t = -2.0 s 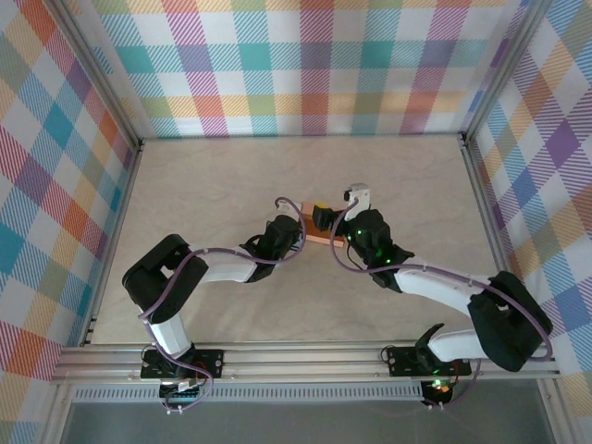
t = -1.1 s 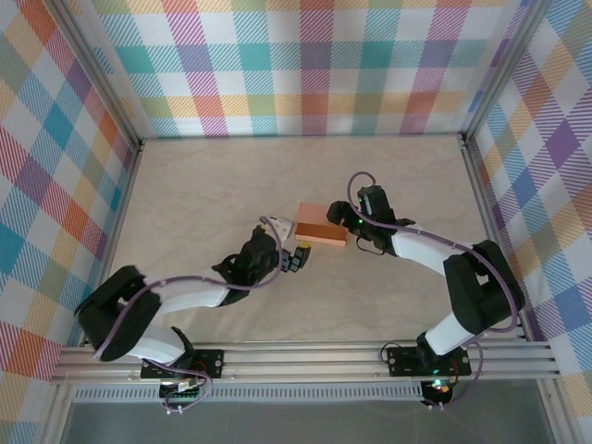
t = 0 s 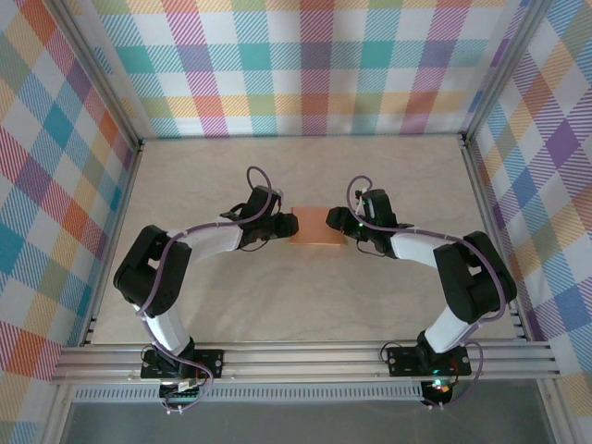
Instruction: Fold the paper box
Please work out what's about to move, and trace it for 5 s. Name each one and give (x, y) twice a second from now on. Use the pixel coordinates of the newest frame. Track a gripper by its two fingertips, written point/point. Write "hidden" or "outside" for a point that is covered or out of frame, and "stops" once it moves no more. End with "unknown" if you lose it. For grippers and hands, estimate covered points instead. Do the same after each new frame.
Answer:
orange paper box: (317, 226) (316, 228) (313, 228) (308, 226) (304, 223) (302, 221) (302, 220) (301, 219) (302, 216) (305, 209) (306, 207)
robot's left gripper: (282, 227)/(294, 225) (285, 230)/(292, 229) (284, 232)/(289, 229) (281, 231)/(284, 227) (277, 228)/(280, 224) (275, 227)/(279, 223) (275, 227)/(277, 223) (274, 227)/(277, 222) (258, 226)/(272, 220) (253, 213)/(282, 232) (267, 212)/(285, 237)
robot's right gripper: (329, 217)/(342, 223) (329, 216)/(341, 222) (335, 220)/(349, 230) (325, 220)/(336, 231) (323, 221)/(329, 230) (324, 219)/(331, 229) (323, 217)/(330, 229) (319, 218)/(323, 228) (319, 219)/(323, 227) (325, 209)/(328, 216) (326, 207)/(329, 215)

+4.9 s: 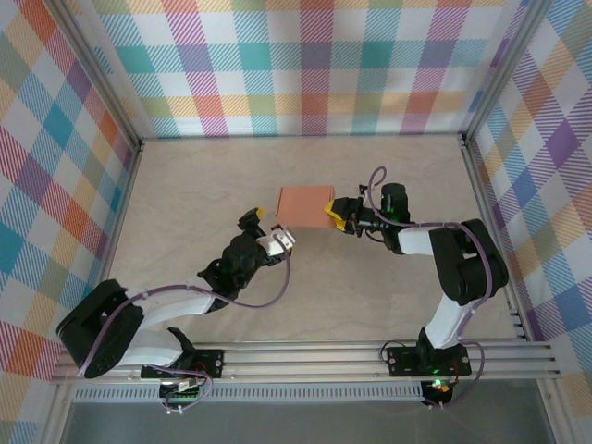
orange paper box: (306, 207) (305, 204) (307, 205) (308, 205) (308, 214) (306, 229) (306, 239) (306, 243) stops
robot's left gripper: (264, 211)/(285, 237) (272, 208)/(285, 229) (281, 205)/(290, 220) (284, 209)/(288, 217) (283, 213)/(288, 221) (280, 229)/(284, 240) (279, 240)/(283, 253) (281, 248)/(284, 260) stops
robot's right gripper: (326, 209)/(328, 216) (327, 206)/(329, 214) (329, 210)/(330, 217) (329, 208)/(331, 215) (329, 204)/(333, 218) (342, 211)/(356, 219) (334, 241)/(348, 228) (328, 236)/(334, 229) stops

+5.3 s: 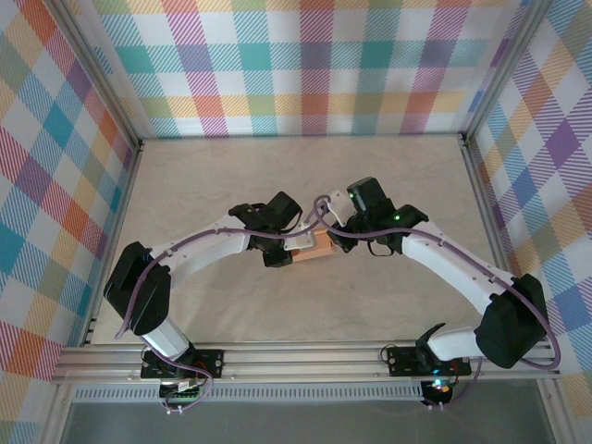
robot's left gripper: (282, 247)/(285, 259) (282, 247)/(285, 260) (284, 246)/(287, 257) (285, 245)/(289, 257) (285, 244)/(289, 256) (285, 242)/(291, 262) (281, 229)/(295, 258) (256, 218)/(284, 238) (261, 236)/(277, 248) (269, 233)/(277, 240) (268, 237)/(275, 243)

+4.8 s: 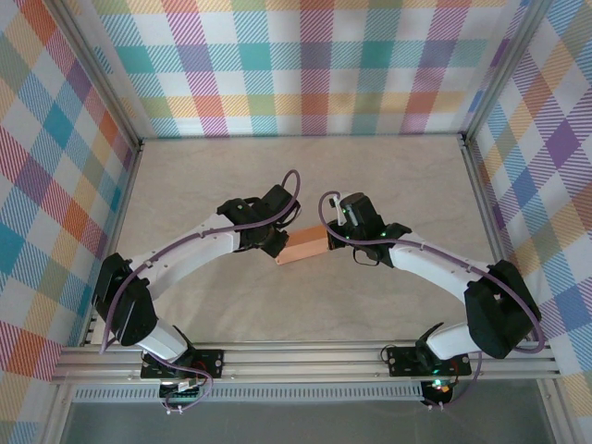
robot's left gripper: (268, 235)/(277, 241) (269, 239)/(273, 242) (271, 239)/(271, 239) (273, 239)/(273, 239) (273, 236)/(273, 236) (275, 235)/(275, 235) (278, 233)/(278, 233) (280, 232)/(280, 232) stops

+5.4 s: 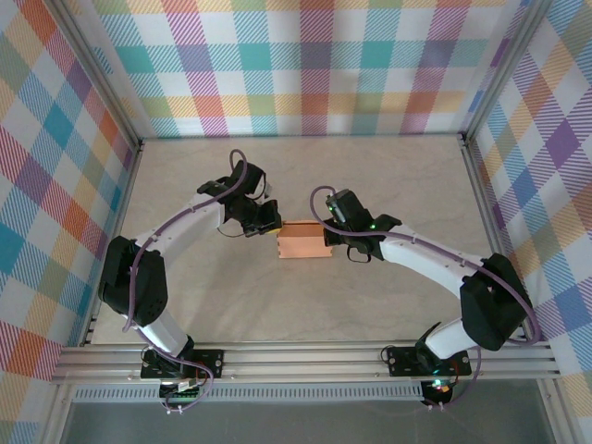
robot's left gripper: (280, 228)/(280, 228) (280, 228)/(280, 228) (280, 231)/(280, 231) (280, 232)/(280, 232) (277, 236)/(277, 236) (275, 241)/(275, 241) (271, 242)/(271, 242) (260, 248)/(271, 246) (256, 234)/(276, 228) (263, 238)/(273, 232) (263, 243)/(271, 238)
robot's right gripper: (331, 227)/(331, 227) (332, 227)/(332, 227) (332, 227)/(332, 227) (331, 227)/(331, 227) (330, 228)/(330, 228) (327, 226)/(327, 226) (324, 229)/(324, 229) (323, 229)/(323, 229) (323, 229)/(323, 229) (323, 229)/(323, 229) (318, 235)/(332, 231)

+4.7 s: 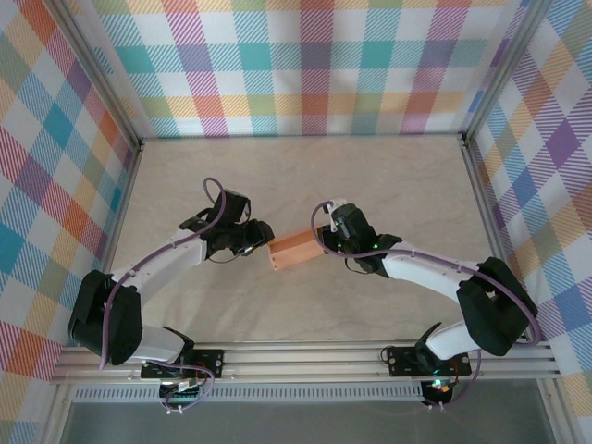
robot's left gripper: (262, 243)/(271, 238) (263, 243)/(271, 238) (263, 243)/(272, 238) (265, 244)/(274, 238) (261, 247)/(277, 238) (256, 251)/(279, 238) (264, 255)/(274, 249) (262, 248)/(278, 239) (271, 243)/(276, 240) stops
robot's right gripper: (321, 231)/(325, 229) (315, 234)/(335, 228) (309, 217)/(328, 219) (319, 227)/(325, 230) (322, 225)/(324, 226) (322, 225)/(325, 226) (323, 226)/(325, 227) (323, 226)/(326, 227) (323, 226)/(326, 227) (325, 225)/(325, 225) (319, 227)/(330, 231)

